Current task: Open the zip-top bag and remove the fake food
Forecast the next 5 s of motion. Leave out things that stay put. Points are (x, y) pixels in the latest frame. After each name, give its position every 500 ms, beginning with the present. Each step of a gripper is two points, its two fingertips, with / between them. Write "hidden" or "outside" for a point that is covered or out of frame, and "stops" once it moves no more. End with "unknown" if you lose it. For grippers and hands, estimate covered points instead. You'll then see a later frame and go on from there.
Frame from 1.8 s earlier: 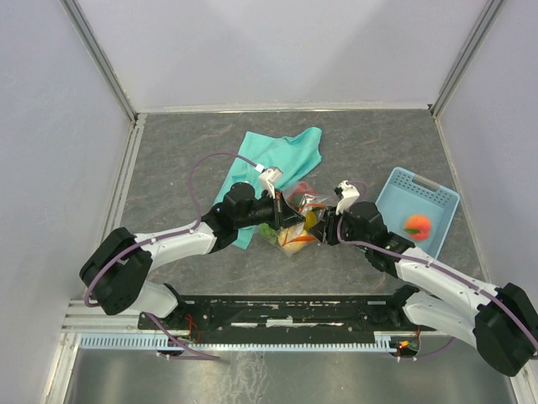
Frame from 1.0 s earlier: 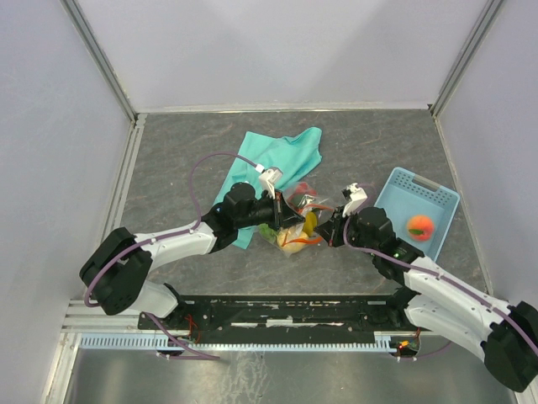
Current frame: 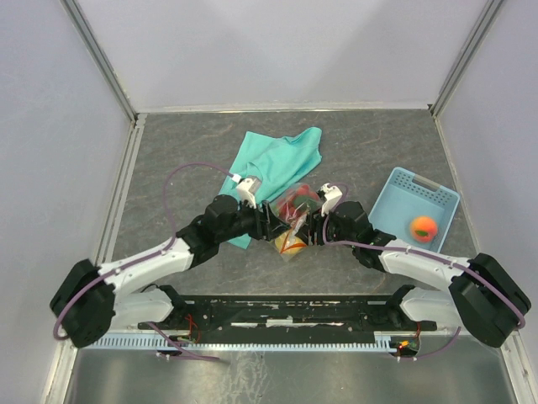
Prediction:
clear zip-top bag with orange zipper: (295, 220) (293, 220) (294, 219) (296, 218) (298, 217) (298, 216) (301, 215) (301, 218) (301, 218) (311, 221) (317, 220)
round yellow lemon: (289, 243) (287, 242) (290, 240) (292, 240) (293, 240) (293, 239) (309, 236) (318, 238) (319, 237) (325, 237) (334, 232)
yellow starfruit: (306, 226) hidden hidden hidden hidden hidden hidden hidden hidden hidden (324, 232)
green grape bunch: (274, 226) (273, 225) (277, 222) (279, 221) (281, 220) (281, 220) (280, 221) (278, 221) (277, 223) hidden (291, 237)
red berry cluster with leaf: (297, 204) (294, 204) (297, 204) (298, 202) (298, 201) (298, 200) (299, 201) (301, 204) (302, 204) (307, 207) (308, 209)
robot's left gripper: (277, 222)/(289, 226) (268, 244)/(271, 245) (273, 241)/(276, 242) (276, 239)/(279, 239) (277, 238)/(280, 238) (279, 238)/(282, 239) (264, 219)/(278, 223) (288, 245)/(302, 261) (300, 240)/(314, 255) (308, 243)/(308, 243) (304, 237)/(304, 237)
robot's right gripper: (295, 232)/(307, 226) (289, 241)/(300, 233) (294, 245)/(309, 232) (297, 251)/(312, 240) (287, 248)/(302, 235) (286, 249)/(301, 235) (301, 244)/(317, 231) (310, 250)/(329, 240) (310, 249)/(328, 239) (317, 248)/(336, 238) (322, 248)/(343, 239)

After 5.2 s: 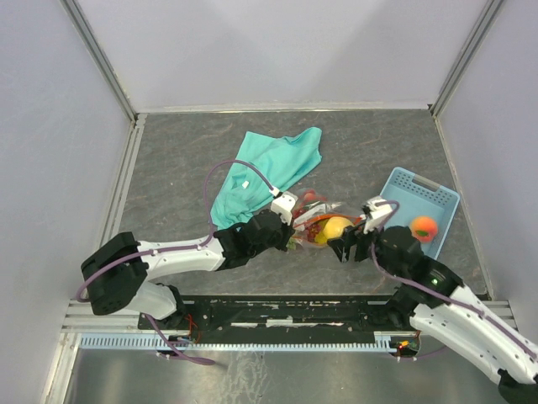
round yellow lemon: (338, 229) (368, 221) hidden (408, 238) (408, 240) (408, 241) (408, 241) (407, 241) (407, 241) hidden hidden
red grape bunch: (312, 231) (311, 231) (310, 232) (309, 232) (308, 232) (308, 232) (308, 232) (309, 231) (312, 229) (343, 224) (379, 235)
robot's right gripper: (329, 240)/(349, 231) (376, 224)/(401, 233) (375, 219)/(404, 231) (324, 236)/(332, 233) (314, 236)/(325, 234) (309, 225)/(318, 224) (310, 228)/(316, 227) (309, 232)/(314, 231) (322, 225)/(323, 225) (346, 215)/(347, 214) (405, 209)/(406, 209)

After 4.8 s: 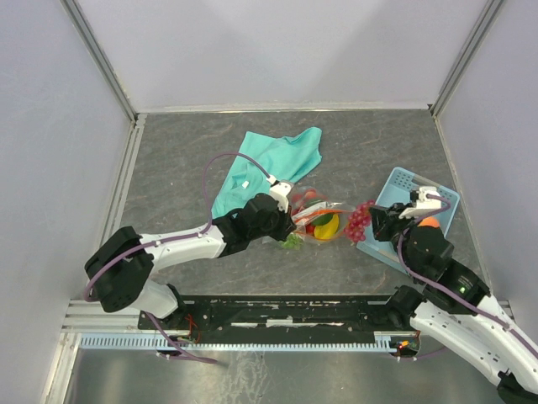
red grape bunch: (360, 221) (403, 251) hidden hidden hidden hidden hidden hidden hidden hidden hidden
yellow starfruit: (326, 226) (326, 226) (325, 227) (325, 227) hidden (327, 213) (329, 212) (340, 218) (376, 212) hidden hidden
orange-red peach: (426, 228) hidden hidden (432, 217) (432, 217) (432, 217) (432, 217) (432, 217) (432, 217) hidden (432, 217)
robot's left gripper: (295, 226)/(295, 226) (294, 226)/(294, 226) (298, 230)/(298, 230) (302, 233)/(302, 233) (307, 236)/(307, 236) (304, 237)/(304, 237) (300, 229)/(300, 229) (301, 226)/(301, 226) (301, 223)/(301, 223) (298, 225)/(298, 225) (299, 227)/(299, 227)
robot's right gripper: (371, 206)/(372, 206) (400, 206)/(429, 216) (317, 227)/(327, 223) (316, 229)/(335, 226) (317, 225)/(337, 225) (322, 225)/(333, 225) (323, 228)/(335, 228) (328, 234)/(338, 234) (375, 223)/(387, 226) (384, 226)/(407, 239) (347, 220)/(363, 221)

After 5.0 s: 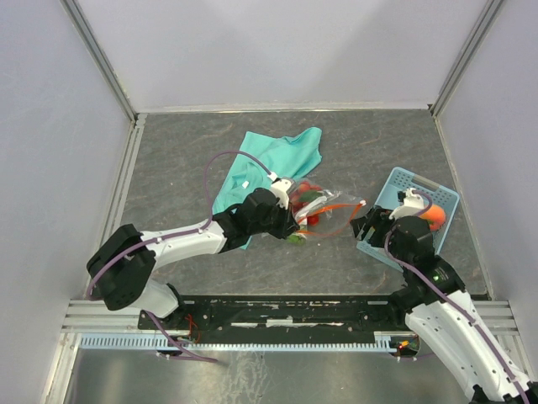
clear zip-top bag with orange zipper: (318, 211) (313, 212) (311, 212) (306, 213) (304, 212) (307, 214) (308, 215) (308, 221) (308, 226) stops
green grape bunch: (294, 232) (293, 232) hidden (282, 225) (282, 225) (290, 228) (293, 229) (316, 239) (334, 243) (343, 240) hidden
small green leafy piece: (296, 238) (295, 238) hidden (289, 237) (287, 238) (296, 240) (300, 241) (318, 244) (332, 252) (330, 261) (327, 280)
red berry cluster with leaf: (308, 203) (306, 203) (302, 201) (298, 200) (294, 200) (298, 201) (301, 204) (307, 209) (306, 214) stops
robot's left gripper: (299, 227)/(299, 227) (301, 229)/(301, 229) (297, 223)/(310, 232) (259, 215)/(273, 216) (272, 224)/(275, 225) (264, 223)/(277, 225) (269, 239)/(282, 243) (267, 237)/(267, 237) (259, 232)/(259, 232) (253, 230)/(253, 230) (253, 230)/(254, 230)
robot's right gripper: (351, 220)/(372, 223) (322, 228)/(330, 228) (308, 226)/(318, 226) (297, 225)/(310, 224) (284, 227)/(296, 225) (293, 227)/(295, 227) (299, 230)/(301, 230) (311, 227)/(313, 227) (335, 231)/(337, 231) (361, 228)/(364, 228) (402, 211)/(405, 212)

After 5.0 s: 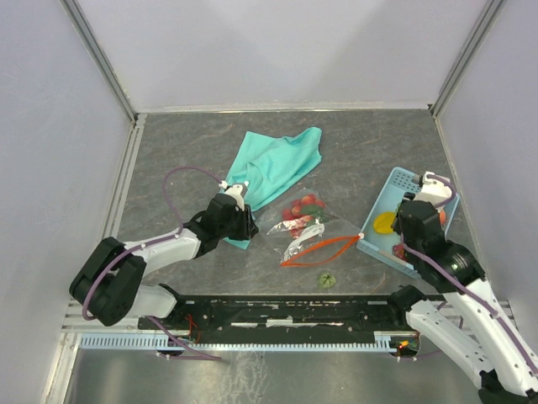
clear zip-top bag with orange zipper: (307, 230) (307, 230) (307, 230) (311, 227) (311, 223) (311, 222) (308, 225) (296, 218) stops
green grape bunch: hidden (383, 240) (390, 231) stops
red berry cluster with leaf: (303, 215) (303, 215) (304, 215) (306, 215) (308, 215) (308, 215) (306, 217) (295, 215) (291, 213) stops
robot's left gripper: (251, 229)/(257, 230) (259, 219)/(275, 226) (289, 242)/(304, 258) (304, 242)/(304, 242) (304, 233)/(304, 233) (310, 233)/(310, 233) (299, 222)/(314, 232) (267, 214)/(279, 215) (279, 214)/(283, 214) (275, 218)/(280, 218) (275, 220)/(277, 220)
robot's right gripper: (401, 209)/(413, 212) (353, 212)/(369, 211) (335, 241)/(339, 239) (316, 264)/(319, 262) (316, 230)/(319, 228) (324, 231)/(327, 231) (319, 217)/(342, 225) (308, 210)/(327, 219) (288, 205)/(304, 210) (301, 206)/(302, 206) (304, 212)/(307, 212)

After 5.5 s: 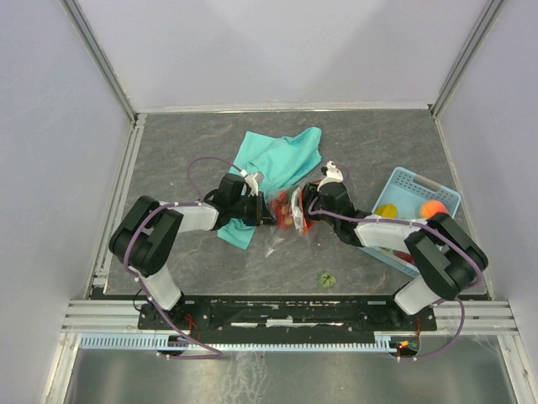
clear zip-top bag with orange zipper: (293, 214) (291, 214) (293, 212) (293, 213) (295, 214) (294, 214) (288, 211) (281, 211) stops
red berry cluster with leaf: (287, 210) (285, 210) (298, 214) (299, 215) (299, 218) (298, 218) (286, 216) (278, 214) (280, 216) (294, 219) (306, 221)
robot's left gripper: (276, 224)/(276, 224) (274, 223)/(274, 223) (262, 211)/(262, 211) (261, 212)/(261, 212) (263, 210)/(263, 210) (263, 214)/(263, 214) (263, 202)/(263, 202) (261, 202)/(261, 202) (261, 204)/(261, 204) (258, 202)/(258, 202) (257, 202)/(257, 202)
robot's right gripper: (291, 204)/(303, 205) (297, 201)/(298, 201) (315, 205)/(316, 205) (329, 206)/(329, 206) (329, 216)/(335, 217) (322, 208)/(338, 208) (296, 214)/(308, 206) (288, 215)/(298, 205) (287, 219)/(287, 219) (298, 214)/(298, 214) (314, 218)/(314, 218)

